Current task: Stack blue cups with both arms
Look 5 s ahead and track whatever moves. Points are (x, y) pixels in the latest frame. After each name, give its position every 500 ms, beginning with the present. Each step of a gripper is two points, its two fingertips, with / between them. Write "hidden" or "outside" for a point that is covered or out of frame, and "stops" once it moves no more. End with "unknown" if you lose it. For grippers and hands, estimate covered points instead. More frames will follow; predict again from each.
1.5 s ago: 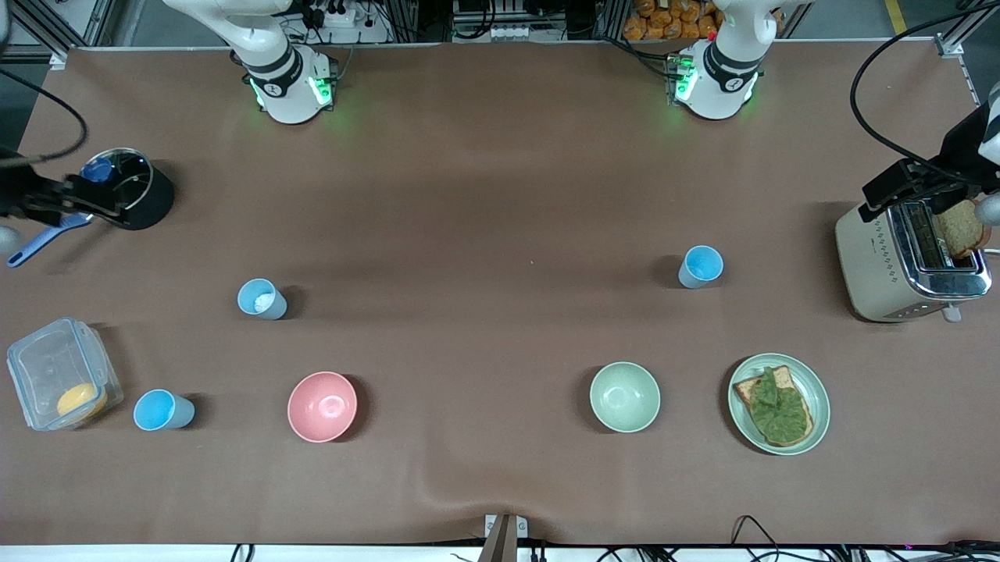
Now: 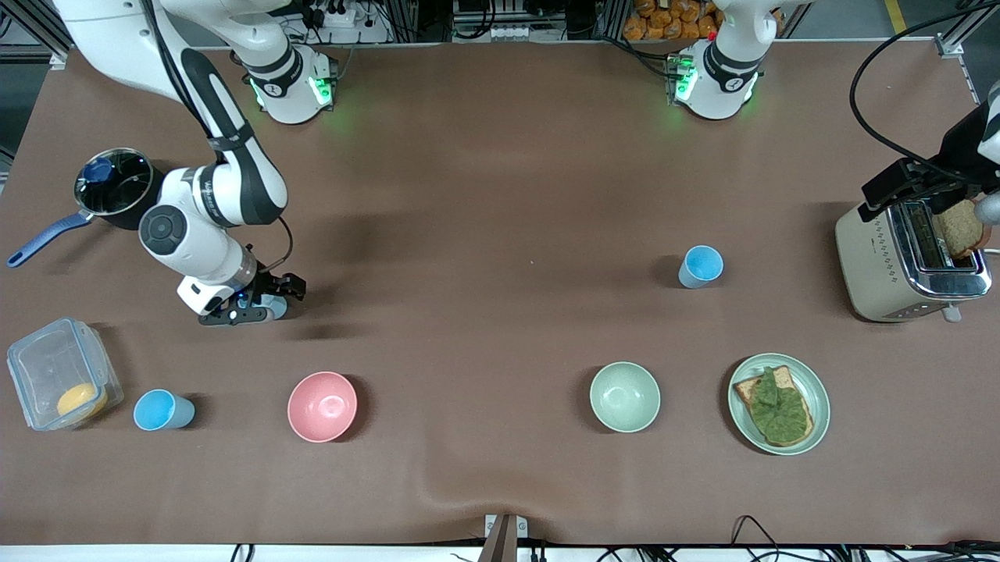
blue cup with white inside: (266, 300) (293, 298) (320, 297) (345, 295) hidden hidden hidden hidden (478, 278) (478, 273) (478, 266)
robot's left gripper: (865, 217)/(930, 209) (864, 217)/(929, 209) (864, 217)/(928, 209) (865, 218)/(931, 210) (864, 218)/(930, 210) (853, 218)/(920, 211) (862, 222)/(929, 214) (861, 225)/(928, 217) (850, 233)/(915, 226) (830, 238)/(894, 233) (774, 234)/(837, 231)
robot's right gripper: (257, 300)/(296, 297) (275, 301)/(285, 300) (284, 297)/(286, 297) (364, 288)/(366, 288) (446, 276)/(448, 276) (480, 261)/(482, 261) (482, 255)/(484, 255) (487, 263)/(488, 263) (467, 271)/(495, 276) (431, 278)/(476, 287) (349, 289)/(398, 298)

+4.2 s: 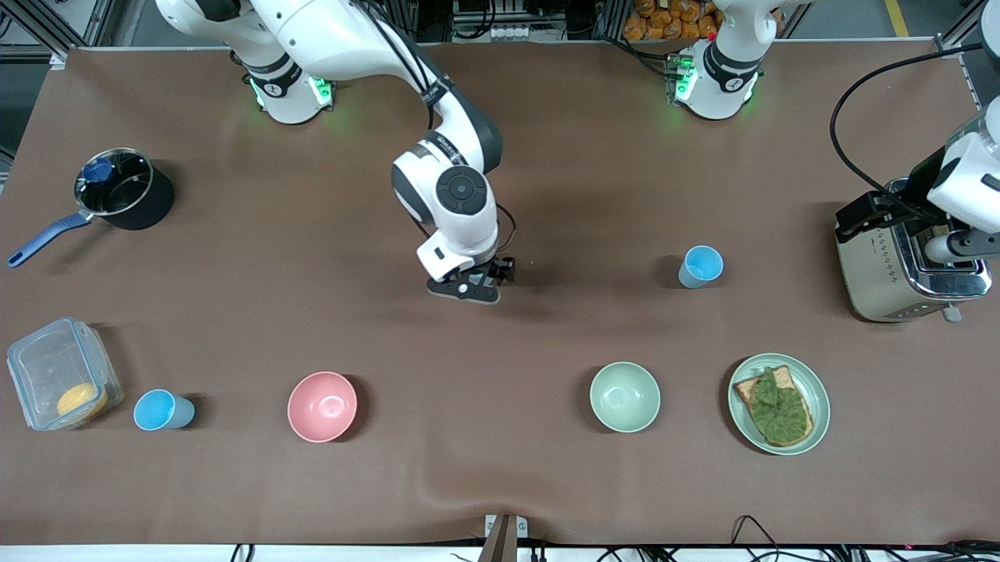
plain blue cup: (700, 267) (700, 267) (700, 267) (700, 267) hidden hidden hidden hidden hidden hidden (662, 272)
robot's left gripper: (841, 238)/(905, 231) (817, 236)/(880, 233) (731, 235)/(793, 233) (677, 272)/(731, 272) (654, 283)/(698, 282) (665, 275)/(707, 272) (662, 271)/(704, 268) (664, 268)/(694, 265) (681, 265)/(683, 265) (686, 269)/(688, 269) (643, 261)/(645, 261)
robot's right gripper: (458, 276)/(496, 283) (400, 283)/(447, 291) (306, 286)/(357, 296) (156, 280)/(210, 284) (136, 250)/(191, 253) (127, 233)/(184, 234) (92, 222)/(150, 222) (48, 209)/(113, 209) (43, 207)/(110, 208) (49, 207)/(116, 207) (51, 208)/(117, 208)

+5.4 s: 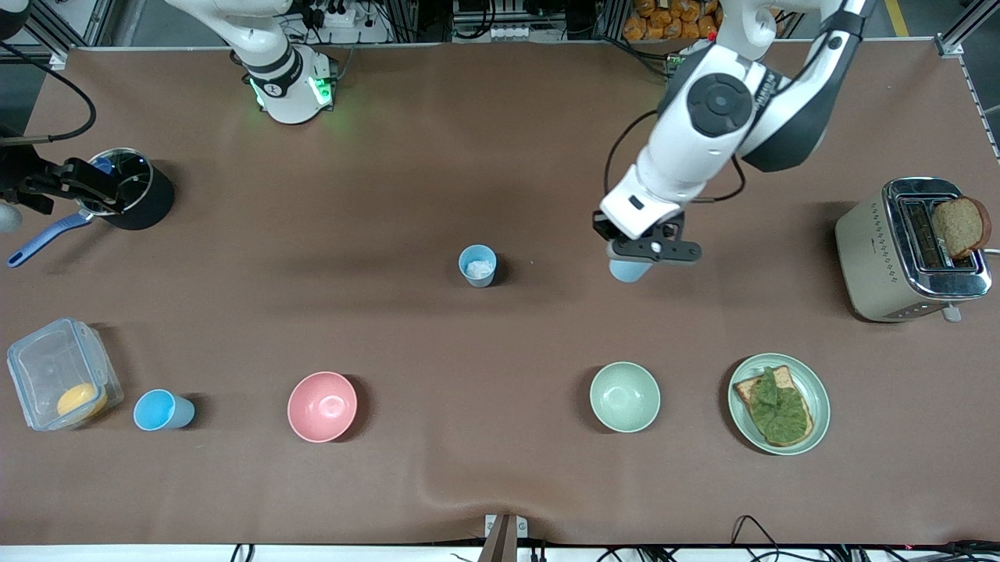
plain blue cup: (631, 262) (591, 257) (552, 252) (515, 246) (495, 243) (487, 252) (482, 257) stops
robot's left gripper: (616, 247)/(617, 248) (570, 229)/(572, 229) (544, 242)/(546, 242) (493, 233)/(495, 233) (475, 232)/(476, 232) (467, 242)/(468, 242) (463, 246)/(465, 246) (457, 244)/(459, 244) (457, 244)/(459, 244) (459, 246)/(461, 246) (458, 248)/(467, 248)

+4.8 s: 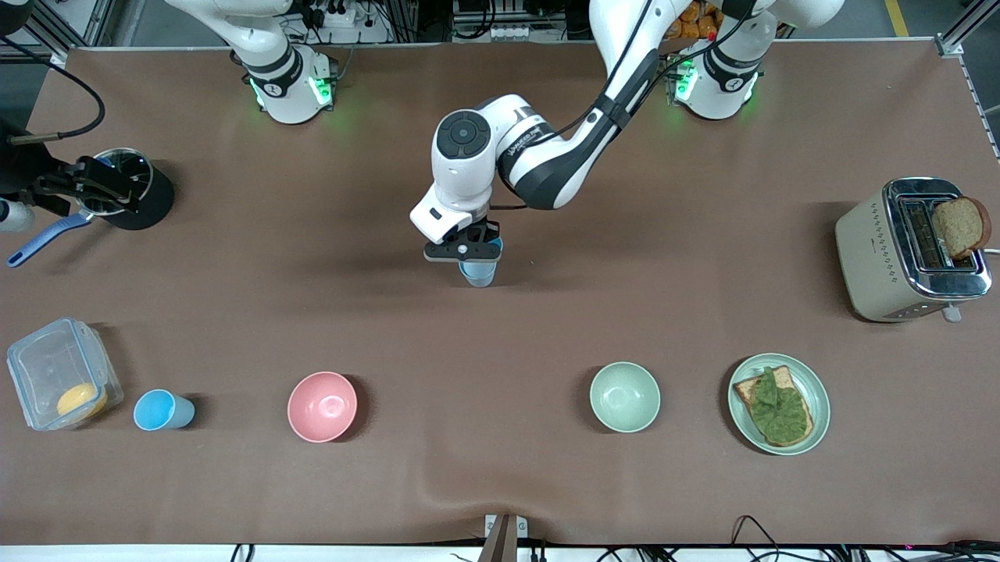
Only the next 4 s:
robot's left gripper: (461, 248)/(463, 248) (457, 249)/(476, 249) (482, 259)/(526, 258) (588, 230)/(646, 227) (733, 149)/(796, 146) (811, 145)/(877, 144) (828, 173)/(894, 172) (856, 179)/(921, 174) (861, 179)/(926, 174)

